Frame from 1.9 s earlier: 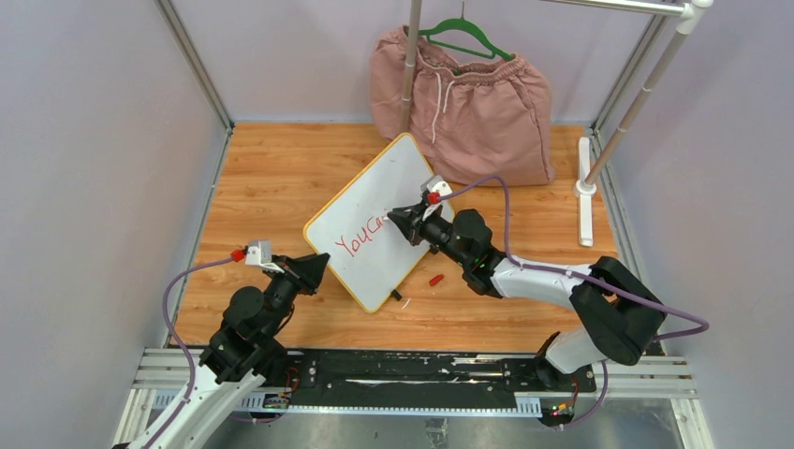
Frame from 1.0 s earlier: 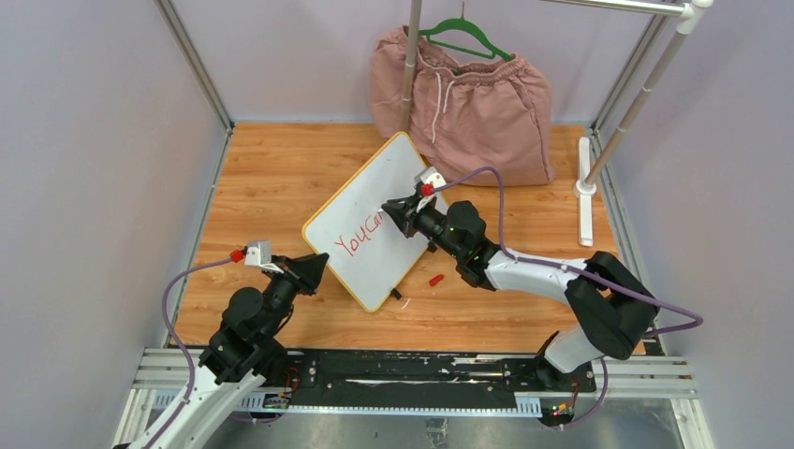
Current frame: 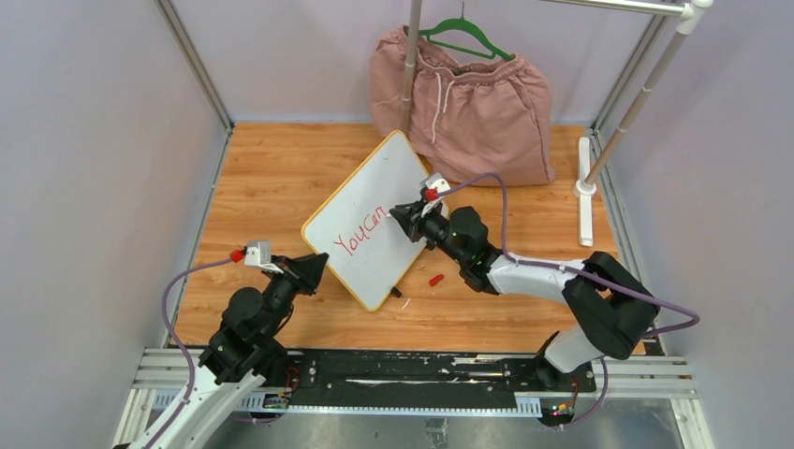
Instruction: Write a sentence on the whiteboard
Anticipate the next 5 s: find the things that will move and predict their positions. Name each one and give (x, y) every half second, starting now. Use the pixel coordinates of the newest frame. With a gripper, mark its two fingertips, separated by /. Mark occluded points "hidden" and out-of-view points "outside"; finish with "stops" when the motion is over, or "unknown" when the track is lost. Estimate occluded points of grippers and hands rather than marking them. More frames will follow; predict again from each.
red marker with white barrel: (401, 207) (404, 202) (405, 197) (402, 190) (400, 193) (402, 198) (402, 196) (400, 190) (398, 185) (398, 188) (402, 194)
robot's right gripper: (392, 208)/(394, 207) (396, 203)/(398, 201) (398, 199)/(400, 198) (394, 190)/(396, 189) (391, 193)/(392, 192) (394, 200)/(395, 199) (395, 197)/(396, 196) (392, 190)/(394, 189) (389, 183)/(391, 182) (388, 186)/(390, 184) (394, 200)/(396, 198)

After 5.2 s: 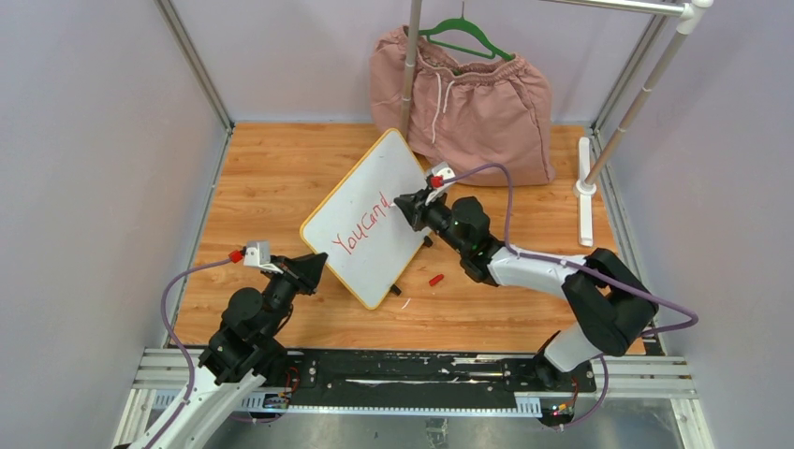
red marker with white barrel: (404, 196) (402, 184) (400, 186) (404, 190) (406, 190) (403, 189) (401, 189) (402, 190) (404, 187) (405, 183) (403, 179)

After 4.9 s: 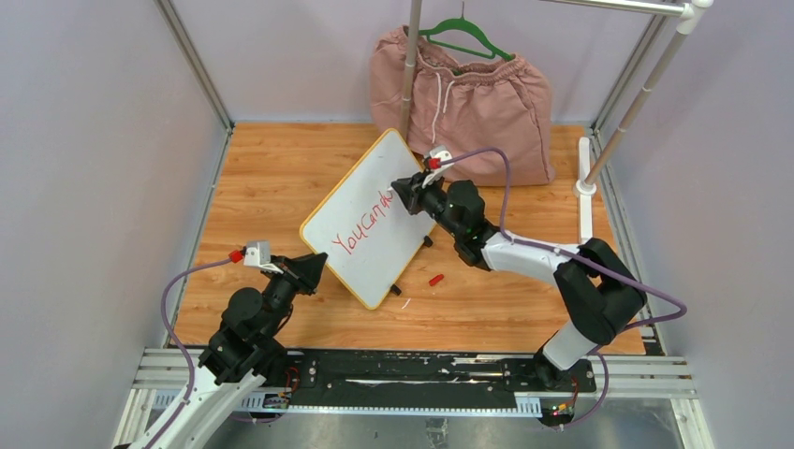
red marker with white barrel: (402, 180) (409, 177) (415, 173) (416, 174) (415, 176) (413, 178) (413, 179) (410, 177) (407, 175) (409, 171) (408, 162)
robot's right gripper: (392, 183)/(394, 182) (390, 191)/(392, 190) (406, 179)/(408, 178) (399, 169)/(401, 168) (398, 172)/(400, 171) (404, 181)/(406, 180) (408, 178)/(410, 177) (400, 180)/(402, 179) (399, 176)/(400, 175) (403, 174)/(405, 173) (402, 162)/(403, 161)

